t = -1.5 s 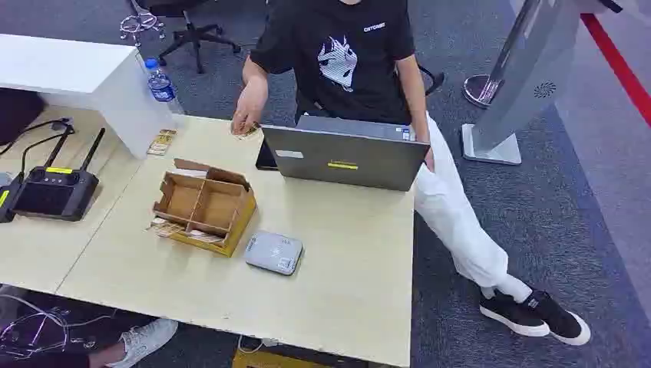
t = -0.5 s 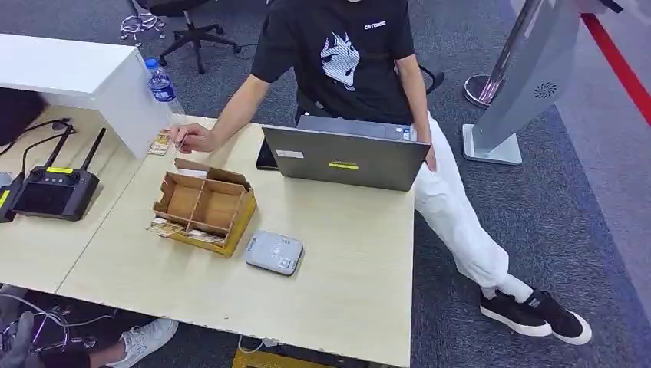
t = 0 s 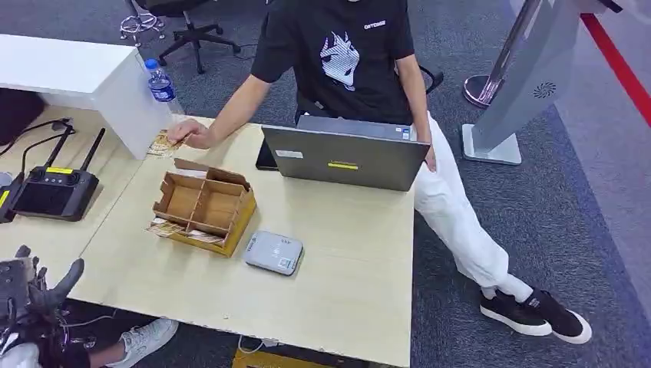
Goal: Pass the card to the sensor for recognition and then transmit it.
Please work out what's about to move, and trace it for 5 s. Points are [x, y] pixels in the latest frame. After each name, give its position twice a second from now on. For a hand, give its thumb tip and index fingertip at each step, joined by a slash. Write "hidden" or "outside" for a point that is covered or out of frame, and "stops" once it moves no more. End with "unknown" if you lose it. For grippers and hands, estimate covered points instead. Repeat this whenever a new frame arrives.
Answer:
gold patterned card: [166, 146] [177, 145] [189, 144] [200, 142] [252, 182] [292, 219] [289, 242] [275, 210] [261, 178] [247, 146] [244, 152]
gray robot hand: [80, 261]/[24, 247] [120, 225]/[83, 210] [160, 189]/[142, 172] [199, 152]/[201, 135] [251, 192]/[256, 177] [292, 228]/[299, 214] [292, 247]/[298, 235] [278, 216]/[284, 203] [265, 184]/[270, 171] [251, 152]/[255, 139] [258, 177]/[266, 151]
human hand on the left: [182, 142]/[170, 141] [192, 142]/[182, 139] [202, 142]/[194, 137] [213, 142]/[206, 134] [214, 154]/[199, 153] [214, 163]/[193, 168] [214, 164]/[193, 168] [227, 159]/[209, 162] [241, 154]/[224, 157] [254, 148]/[240, 151] [250, 153]/[238, 157]

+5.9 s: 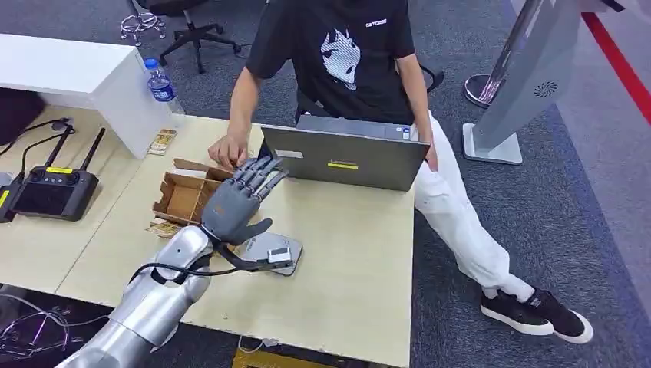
gray robot hand: [271, 222]/[286, 173] [263, 244]/[281, 196] [240, 263]/[254, 214] [217, 260]/[227, 210] [211, 253]/[217, 202] [206, 252]/[213, 202] [201, 253]/[209, 204] [201, 254]/[211, 204] [202, 252]/[214, 208] [204, 242]/[212, 218] [206, 231]/[210, 220]

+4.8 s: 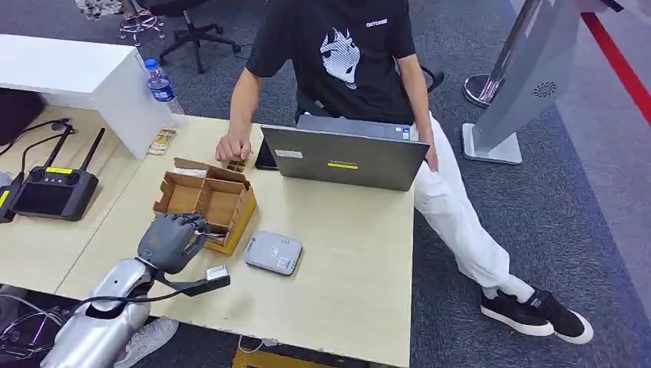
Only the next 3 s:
pale printed card: [207, 234] [218, 189] [232, 128] [233, 121] [227, 137] [221, 154] [218, 164]
gray robot hand: [204, 237]/[207, 226] [214, 193]/[217, 182] [225, 144]/[229, 123] [225, 148]/[230, 113] outside outside outside
human hand on the left: [246, 157]/[237, 158] [233, 142]/[222, 144] [222, 118]/[209, 122] [235, 119]/[219, 128] [234, 138]/[211, 150] [234, 158]/[202, 172] [234, 170]/[197, 185]

